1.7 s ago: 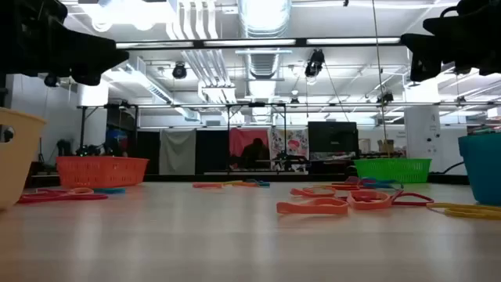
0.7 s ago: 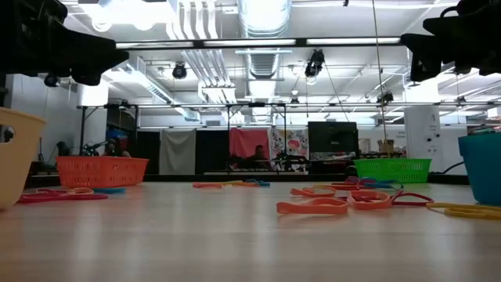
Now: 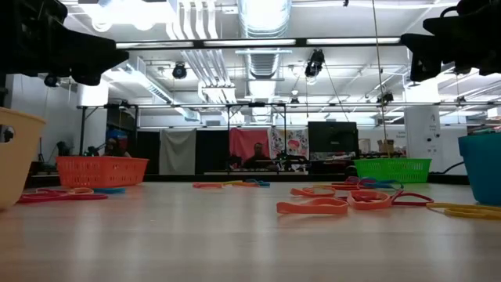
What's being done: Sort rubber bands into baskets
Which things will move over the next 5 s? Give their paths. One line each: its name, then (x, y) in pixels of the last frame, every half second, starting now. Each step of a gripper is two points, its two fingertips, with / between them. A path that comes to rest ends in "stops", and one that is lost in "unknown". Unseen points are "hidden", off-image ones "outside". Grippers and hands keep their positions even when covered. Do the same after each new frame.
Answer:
robot's left gripper: (126, 55)/(115, 47) (126, 55)/(115, 47) (126, 55)/(115, 47) (126, 55)/(115, 47) (126, 55)/(115, 47) (126, 55)/(115, 47) (126, 55)/(115, 47) (118, 8)/outside (128, 34)/(121, 13) (154, 52)/(150, 30) (183, 70)/(181, 65)
robot's right gripper: (419, 41)/(401, 52) (419, 41)/(401, 52) (419, 41)/(401, 52) (419, 41)/(401, 52) (419, 41)/(401, 52) (419, 41)/(401, 52) (419, 41)/(401, 52) (419, 41)/(401, 52) (407, 26)/(393, 41) (386, 58)/(386, 72) (376, 70)/(379, 79)

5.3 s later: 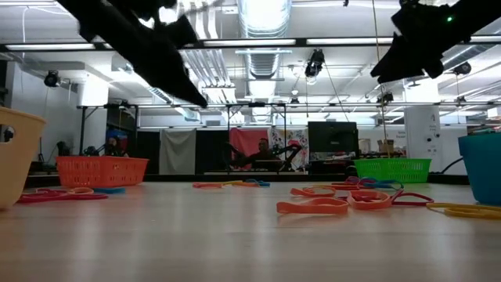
orange rubber band: (207, 186) (207, 186) (207, 186) (207, 180) (204, 148) (199, 109) hidden hidden hidden hidden hidden
robot's left gripper: (207, 107)/(205, 106) (216, 149)/(212, 151) (210, 184)/(206, 188) (206, 193)/(205, 193) (212, 142)/(212, 142) (162, 51)/(162, 51) outside outside outside (126, 51)/(116, 47) (175, 69)/(171, 68)
robot's right gripper: (370, 80)/(376, 84) (368, 75)/(372, 83) (368, 75)/(372, 83) (368, 75)/(372, 83) (368, 76)/(372, 83) (368, 76)/(372, 83) (368, 76)/(372, 83) (368, 76)/(372, 83) (368, 76)/(372, 83) (365, 71)/(370, 79) (338, 73)/(345, 82)

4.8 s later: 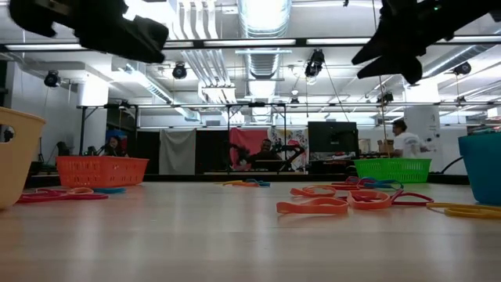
green rubber band: (379, 183) (379, 183) (379, 183) (379, 183) (379, 183) (379, 182) (370, 162) (365, 135) (387, 139) (385, 157) hidden
robot's left gripper: (163, 58)/(157, 56) (177, 59)/(174, 58) (172, 47)/(171, 46) (175, 51)/(174, 50) (176, 49)/(175, 48) (179, 52)/(179, 51) (184, 57)/(184, 56) (192, 40)/(192, 39) (193, 29)/(193, 28) (193, 27)/(193, 25) (196, 33)/(196, 31)
robot's right gripper: (350, 67)/(355, 77) (357, 108)/(368, 110) (377, 145)/(388, 143) (358, 163)/(368, 162) (364, 176)/(374, 174) (368, 180)/(371, 179) (362, 153)/(362, 153) (357, 113)/(357, 113) (384, 132)/(384, 132) (381, 150)/(382, 150) (375, 138)/(383, 137)

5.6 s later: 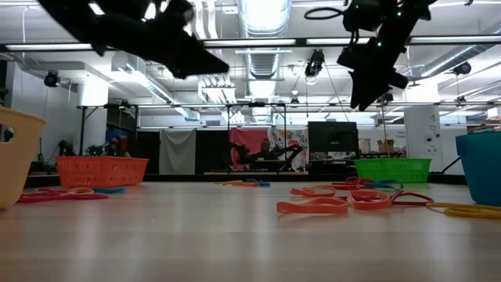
red rubber band: (47, 193) (47, 193) (47, 193) (47, 193) (47, 193) (47, 193) (47, 193) (47, 193) (45, 193) (43, 193) (61, 175)
robot's left gripper: (229, 72)/(229, 71) (235, 129)/(234, 130) (188, 138)/(187, 138) (128, 125)/(125, 124) (95, 125)/(93, 123) (63, 134)/(61, 132) (65, 154)/(68, 153) (50, 173)/(53, 172) (37, 185)/(47, 186) (45, 196)/(53, 196) (48, 193)/(49, 193)
robot's right gripper: (353, 108)/(359, 109) (346, 106)/(353, 108) (341, 111)/(348, 114) (336, 108)/(344, 111) stops

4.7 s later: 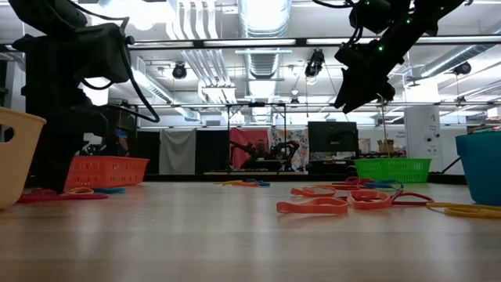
red rubber band: (42, 193) (74, 164) (105, 135) (137, 107) (115, 134) (114, 151) hidden hidden hidden hidden hidden
robot's left gripper: (44, 198)/(47, 198) (63, 174)/(63, 174) (128, 98)/(128, 98) (142, 77)/(142, 77) (119, 111)/(119, 111) (115, 131)/(115, 131) (112, 130)/(114, 132) (166, 103)/(167, 102) (182, 80)/(178, 77) (199, 51)/(194, 50) (196, 33)/(190, 28)
robot's right gripper: (336, 107)/(343, 111) (336, 107)/(343, 111) (336, 107)/(343, 111) (330, 103)/(337, 107) (330, 103)/(338, 107) (326, 98)/(334, 103) (326, 98)/(334, 103) (317, 83)/(323, 94) (334, 76)/(341, 86) (340, 133)/(349, 137) (326, 197)/(332, 192)

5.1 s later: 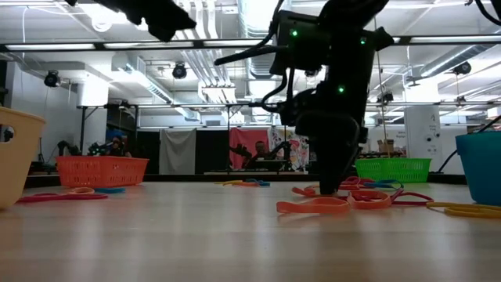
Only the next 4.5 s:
orange rubber band: (315, 191) (291, 150) (258, 86) (243, 48) (226, 44) (215, 43) (204, 42) (128, 61) hidden hidden
robot's left gripper: (192, 23)/(186, 17) outside (201, 7)/outside (209, 46)/(210, 25) (223, 45)/(226, 27) (224, 35)/(224, 35) (211, 30)/(211, 30) outside outside outside
robot's right gripper: (326, 201)/(331, 195) (310, 174)/(310, 173) (251, 81)/(251, 81) (228, 44)/(228, 44) (224, 39)/(224, 39) (224, 40)/(224, 40) (226, 30)/(229, 31) (245, 30)/(249, 36) (249, 64)/(254, 66) (259, 83)/(264, 84)

